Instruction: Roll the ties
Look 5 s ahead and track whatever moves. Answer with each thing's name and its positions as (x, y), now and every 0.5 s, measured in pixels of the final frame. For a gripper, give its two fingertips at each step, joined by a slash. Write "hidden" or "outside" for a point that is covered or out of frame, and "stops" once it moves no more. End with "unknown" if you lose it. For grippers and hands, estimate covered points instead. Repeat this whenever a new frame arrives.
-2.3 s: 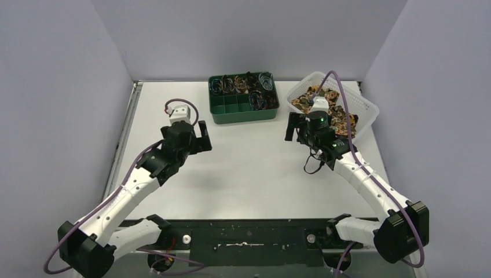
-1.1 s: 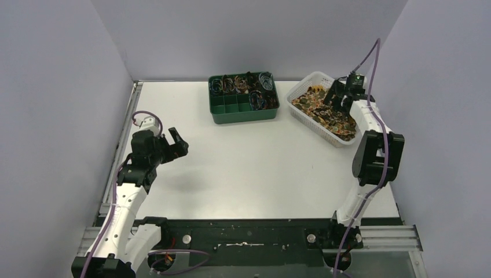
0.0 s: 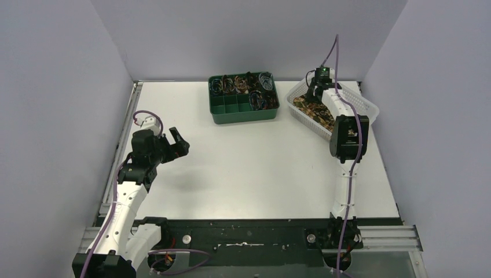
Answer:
orange and green patterned tie: (322, 112) (322, 112) (322, 112) (322, 109) (323, 101) (285, 111) (266, 141) (251, 167) (239, 176) (239, 177) (245, 178)
robot's left gripper: (167, 151)/(188, 144) (167, 151)/(188, 145) (167, 151)/(188, 145) (167, 151)/(188, 145) (167, 151)/(188, 145) (164, 150)/(185, 143) (159, 152)/(180, 143) (159, 162)/(178, 149) (166, 170)/(183, 156) (197, 166)/(216, 161) (221, 175)/(237, 175)
robot's right gripper: (309, 99)/(313, 101) (308, 94)/(320, 98) (308, 99)/(318, 102) (315, 97)/(316, 97) (331, 63)/(333, 64) (266, 99)/(268, 97) (251, 114)/(252, 112) (221, 179)/(222, 177) (227, 168)/(241, 155) (301, 152)/(320, 159) (278, 150)/(297, 153)

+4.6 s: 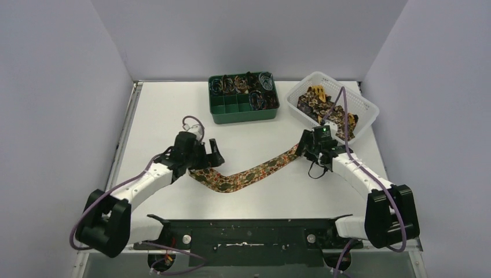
orange and green patterned tie: (239, 177) (246, 179) (253, 181) (253, 180) (253, 180) (252, 178) (252, 176) (244, 169) (238, 162) (237, 160) (236, 158)
robot's left gripper: (204, 163)/(223, 160) (226, 178)/(240, 179) (256, 184)/(267, 183) (214, 155)/(229, 152) (227, 151)/(240, 149) (236, 148)/(237, 148) (227, 136)/(228, 135) (211, 143)/(211, 143) (188, 160)/(189, 159) (183, 158)/(184, 157) (174, 156)/(174, 156)
robot's right gripper: (298, 152)/(317, 159) (268, 146)/(286, 148) (227, 146)/(243, 139) (261, 151)/(280, 147) (252, 181)/(271, 173) (255, 194)/(272, 185) (267, 196)/(270, 194) (286, 154)/(290, 153) (258, 163)/(279, 153) (259, 169)/(281, 169) (251, 175)/(264, 172)

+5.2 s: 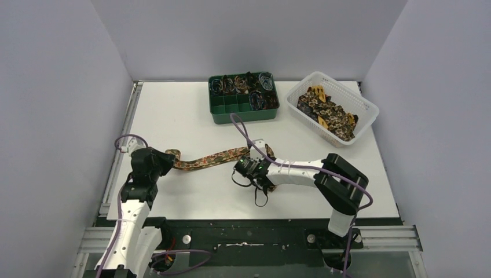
orange and green patterned tie: (236, 157) (242, 155) (243, 155) (248, 160) (250, 162) stops
robot's left gripper: (173, 156)/(174, 155) (177, 158)/(177, 158) (177, 162)/(178, 161) (174, 157)/(175, 156) (165, 173)/(176, 157) (158, 173)/(172, 158) (160, 186)/(171, 172) (157, 182)/(169, 168) (157, 180)/(165, 172) (157, 176)/(161, 170) (160, 169)/(168, 160)
robot's right gripper: (259, 174)/(268, 172) (292, 159)/(314, 164) (281, 157)/(297, 162) (298, 152)/(312, 160) (289, 153)/(307, 158) (234, 161)/(250, 152) (234, 163)/(248, 153) (247, 165)/(261, 157) (248, 165)/(262, 158) (255, 164)/(269, 157) (262, 164)/(277, 157)

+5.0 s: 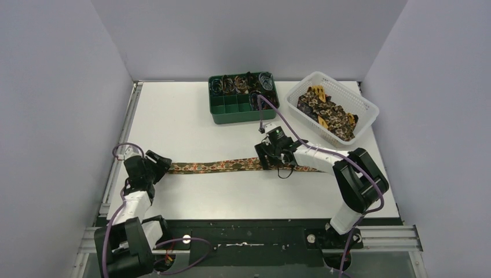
orange and green patterned tie: (251, 164) (251, 164) (251, 164) (251, 163) (252, 162) (255, 161) (257, 160) (259, 159) (265, 159) (276, 160) (273, 161)
robot's left gripper: (161, 169)/(169, 160) (166, 169)/(169, 167) (165, 166)/(166, 166) (161, 168)/(161, 167) (162, 168)/(162, 167) (165, 172)/(165, 171) (168, 172)/(168, 171) (168, 174)/(168, 173) (178, 171)/(178, 170) (188, 166)/(189, 165) (175, 167)/(183, 159)
robot's right gripper: (263, 164)/(278, 157) (265, 153)/(282, 148) (304, 156)/(321, 161) (313, 156)/(330, 163) (313, 154)/(330, 161) (315, 145)/(331, 151) (319, 136)/(336, 142) (261, 153)/(274, 152) (275, 151)/(288, 152) (284, 153)/(300, 154) (249, 156)/(264, 152)

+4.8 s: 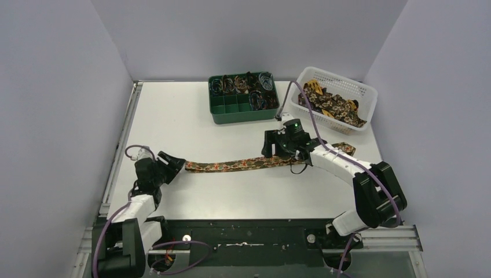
robot's right gripper: (262, 153)/(278, 150) (239, 164)/(253, 159) (235, 165)/(247, 160) (249, 161)/(265, 157) (312, 148)/(329, 155) (314, 148)/(330, 157) (318, 146)/(334, 155) (314, 144)/(330, 153) (269, 139)/(287, 138) (311, 123)/(333, 126) (245, 148)/(260, 144)

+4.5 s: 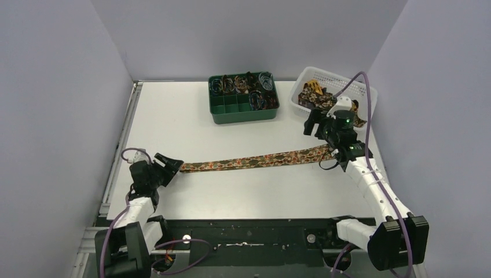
robot's left gripper: (174, 171)/(182, 161) (179, 170)/(184, 164) (180, 168)/(183, 165) (181, 167)/(182, 167) (189, 157)/(190, 157) (196, 156)/(197, 156) (206, 157)/(207, 157) (211, 157)/(212, 157) (213, 158)/(216, 158) (207, 151)/(218, 149) (176, 163)/(186, 154)
robot's right gripper: (305, 124)/(326, 126) (240, 149)/(255, 145) (216, 163)/(229, 158) (215, 165)/(222, 162) (216, 167)/(223, 164) (217, 164)/(222, 162) (218, 164)/(223, 162) (230, 153)/(237, 152) (236, 153)/(244, 153) (230, 154)/(245, 150) (212, 167)/(220, 147)

